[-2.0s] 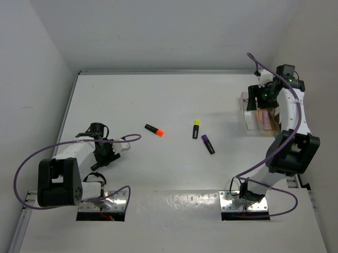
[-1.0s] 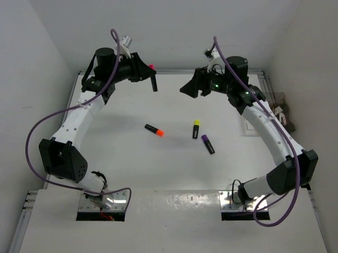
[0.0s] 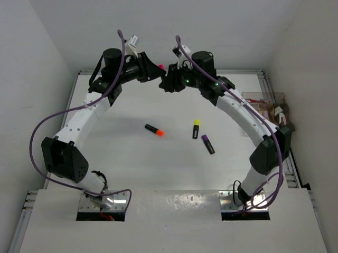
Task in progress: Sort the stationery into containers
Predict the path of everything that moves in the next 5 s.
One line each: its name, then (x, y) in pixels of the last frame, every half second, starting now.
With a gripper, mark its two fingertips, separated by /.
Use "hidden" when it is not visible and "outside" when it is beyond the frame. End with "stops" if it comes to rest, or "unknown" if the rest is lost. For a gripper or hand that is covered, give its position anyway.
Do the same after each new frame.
pink-capped highlighter: (163, 78) (227, 79) (251, 97) (249, 114) (247, 124) (247, 124) (247, 124) (247, 124) (247, 124) (247, 124) hidden
orange-capped highlighter: (154, 130) (154, 130) (154, 130) (154, 130) (154, 130) (154, 130) (154, 130) (155, 126) (160, 97) (165, 82) (168, 82)
robot's left gripper: (162, 72)/(166, 71) (146, 69)/(159, 67) (151, 84)/(166, 87) (151, 91)/(164, 100) (155, 98)/(160, 110) (159, 119)/(154, 131) (160, 128)/(155, 137) (159, 129)/(158, 133) (170, 82)/(174, 84) (165, 78)/(168, 77) (168, 79)/(171, 77)
robot's right gripper: (161, 84)/(164, 83) (204, 80)/(206, 79) (250, 107)/(251, 106) (251, 119)/(253, 119) (248, 122)/(259, 120) (238, 108)/(249, 107) (234, 105)/(245, 105) (225, 103)/(235, 103) (207, 92)/(217, 90) (181, 92)/(190, 90) (168, 91)/(177, 89)

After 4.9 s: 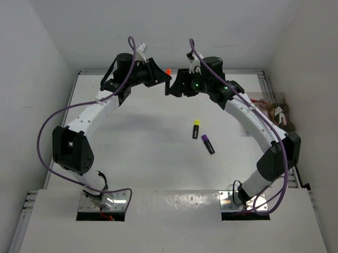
orange-capped highlighter: (167, 82) (170, 81) (193, 79) (240, 100) (255, 115) (253, 122) stops
yellow-capped highlighter: (196, 129) (196, 129) (196, 129) (196, 129) (196, 129) (196, 129) (196, 129) (193, 129) (191, 129) (190, 102) (192, 91)
robot's left gripper: (167, 79)/(171, 77) (170, 77)/(173, 76) (161, 81)/(172, 77) (164, 93)/(177, 102) (165, 93)/(180, 102) (179, 108)/(193, 114) (189, 120)/(202, 126) (189, 125)/(198, 129) (191, 124)/(195, 126) (181, 80)/(186, 79) (191, 88)/(195, 87)
robot's right gripper: (169, 91)/(178, 90) (167, 88)/(171, 88) (185, 87)/(186, 87) (249, 107)/(250, 107) (253, 123)/(255, 123) (248, 123)/(256, 122) (241, 109)/(250, 109) (239, 108)/(248, 108) (234, 108)/(243, 109) (210, 109)/(218, 109) (191, 98)/(199, 99)

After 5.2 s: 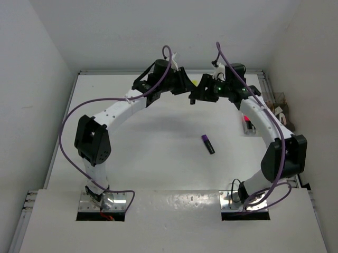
yellow-capped highlighter: (193, 92) (209, 95) (254, 104) (254, 118) (250, 123) stops
purple-capped highlighter: (208, 144) (208, 144) (208, 144) (208, 144) (208, 144) (208, 144) (208, 144) (209, 143) (202, 123) (196, 102) (198, 95)
robot's left gripper: (192, 89)/(197, 88) (184, 92)/(199, 87) (185, 103)/(197, 109) (191, 111)/(199, 121) (199, 120)/(199, 131) (210, 137)/(203, 147) (210, 142)/(203, 150) (211, 141)/(206, 148) (202, 138)/(200, 143) (199, 100)/(200, 104) (198, 93)/(198, 95)
robot's right gripper: (190, 96)/(197, 98) (205, 97)/(207, 97) (254, 111)/(256, 110) (252, 122)/(256, 122) (251, 117)/(258, 117) (254, 106)/(261, 108) (252, 107)/(258, 109) (252, 108)/(258, 111) (245, 111)/(251, 113) (225, 91)/(230, 92) (205, 85)/(210, 86)

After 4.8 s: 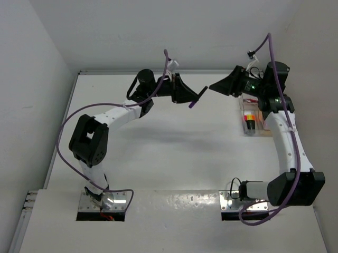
purple-capped highlighter: (198, 97) (198, 93) (219, 97) (241, 102) (257, 109) (255, 111) (236, 101) (211, 97) (200, 99) (198, 98) (197, 95)
robot's left gripper: (198, 96)/(199, 98) (198, 91)/(198, 93) (198, 90)/(198, 91) (184, 79)/(191, 84) (169, 96)/(178, 101) (164, 103)/(174, 107) (167, 99)/(175, 105) (190, 86)/(197, 98) (189, 92)/(198, 103) (185, 94)/(193, 102) (191, 94)/(198, 102)
robot's right gripper: (210, 86)/(215, 87) (200, 85)/(205, 87) (199, 83)/(201, 84) (228, 77)/(232, 77) (256, 107)/(259, 107) (254, 109)/(258, 109) (242, 90)/(246, 90) (200, 92)/(202, 93) (199, 91)/(201, 92) (202, 90)/(204, 90) (197, 87)/(200, 87)

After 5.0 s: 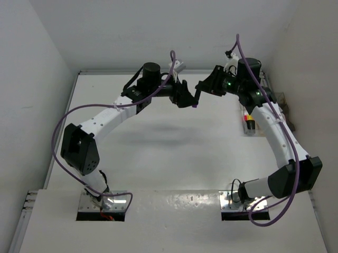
purple-capped highlighter: (197, 95) (196, 95) (195, 98) (192, 109) (191, 121) (193, 131) (194, 132) (193, 132) (209, 119) (250, 102) (249, 109)
robot's left gripper: (191, 94)/(198, 102) (196, 99)/(198, 101) (195, 104)/(196, 106) (192, 118)/(192, 118) (191, 130)/(191, 129) (193, 139)/(194, 137) (194, 141)/(195, 139) (190, 141)/(194, 131) (146, 97)/(153, 89) (140, 93)/(153, 92) (140, 98)/(152, 97)
robot's right gripper: (197, 87)/(200, 87) (196, 86)/(199, 87) (218, 76)/(227, 78) (222, 108)/(232, 95) (214, 125)/(218, 111) (199, 132)/(200, 121) (194, 129)/(194, 123) (193, 128)/(193, 126) (212, 114)/(213, 111) (248, 109)/(251, 108) (251, 118)/(254, 118)

